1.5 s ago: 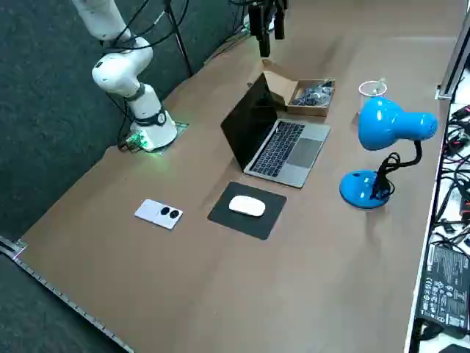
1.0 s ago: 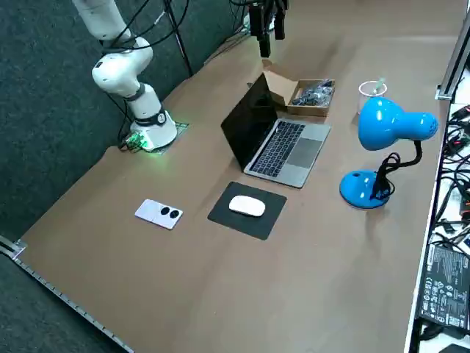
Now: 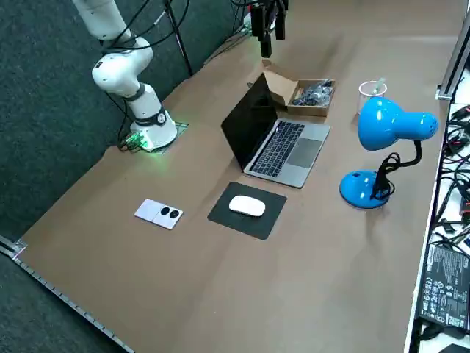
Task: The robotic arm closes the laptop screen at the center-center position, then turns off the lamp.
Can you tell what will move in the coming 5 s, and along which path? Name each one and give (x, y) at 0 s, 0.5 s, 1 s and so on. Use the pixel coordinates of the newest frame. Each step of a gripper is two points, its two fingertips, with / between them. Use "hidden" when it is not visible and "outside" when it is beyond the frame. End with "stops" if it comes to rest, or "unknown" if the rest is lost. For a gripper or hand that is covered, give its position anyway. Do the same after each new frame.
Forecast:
black robot gripper: (267, 57)/(281, 39) (261, 50)/(271, 37) (255, 43)/(262, 35) (248, 40)/(252, 36) (238, 55)/(243, 50) (228, 70)/(233, 65) (223, 85)/(228, 81) (229, 98)/(233, 94) (236, 102)/(240, 97) (246, 105)/(250, 101) (260, 109)/(264, 105)

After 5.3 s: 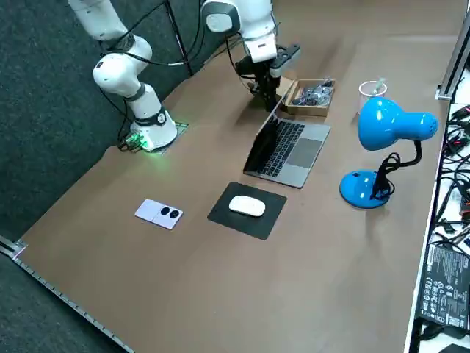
silver laptop: (285, 142) (286, 145) (287, 148) (288, 150) stops
black robot gripper: (269, 111)/(273, 108) (283, 125)/(287, 121) (295, 136)/(299, 133) (301, 137)/(304, 134) (305, 133)/(309, 129) (308, 119)/(312, 114) (313, 112)/(318, 108) (320, 106)/(324, 104) (325, 107)/(330, 105) (330, 108)/(336, 107) (339, 110)/(345, 109)

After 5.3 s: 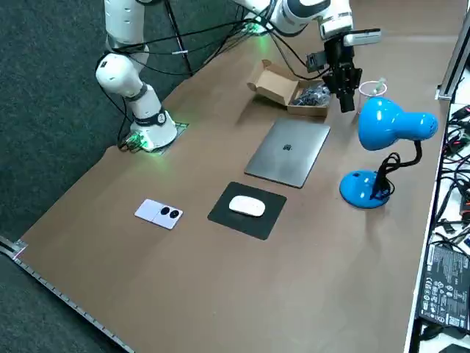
black robot gripper: (344, 112)/(351, 110) (346, 128)/(353, 126) (348, 143)/(355, 141) (350, 157)/(356, 155) (350, 161)/(357, 159) (351, 166)/(358, 163) (352, 168)/(358, 166) (353, 170)/(360, 167) (355, 171)/(361, 169) stops

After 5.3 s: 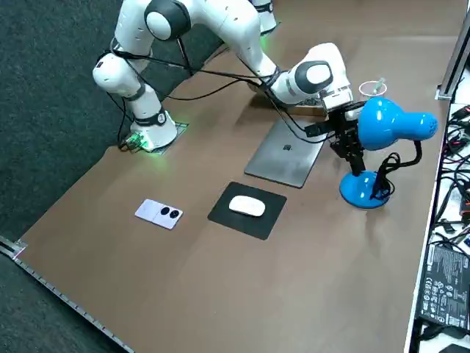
black robot gripper: (356, 175)/(362, 171) (357, 175)/(362, 172) (357, 175)/(363, 172) (358, 175)/(365, 171) (359, 175)/(366, 172) (360, 176)/(366, 172) (363, 173)/(369, 170) (368, 168)/(375, 165) (364, 159)/(376, 153) (357, 150)/(377, 141) (348, 138)/(371, 127)

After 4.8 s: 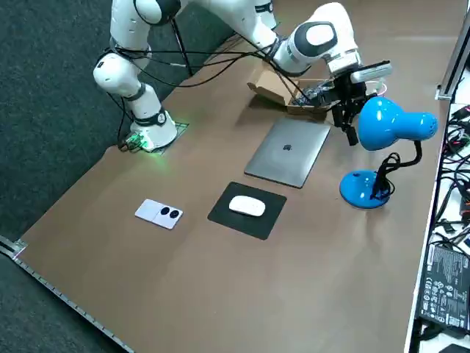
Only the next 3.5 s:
black robot gripper: (353, 145)/(377, 135) (344, 130)/(366, 119) (320, 99)/(336, 90) (289, 73)/(305, 61) (266, 55)/(282, 40) (257, 53)/(274, 38) (248, 51)/(265, 35) (244, 50)/(261, 34)

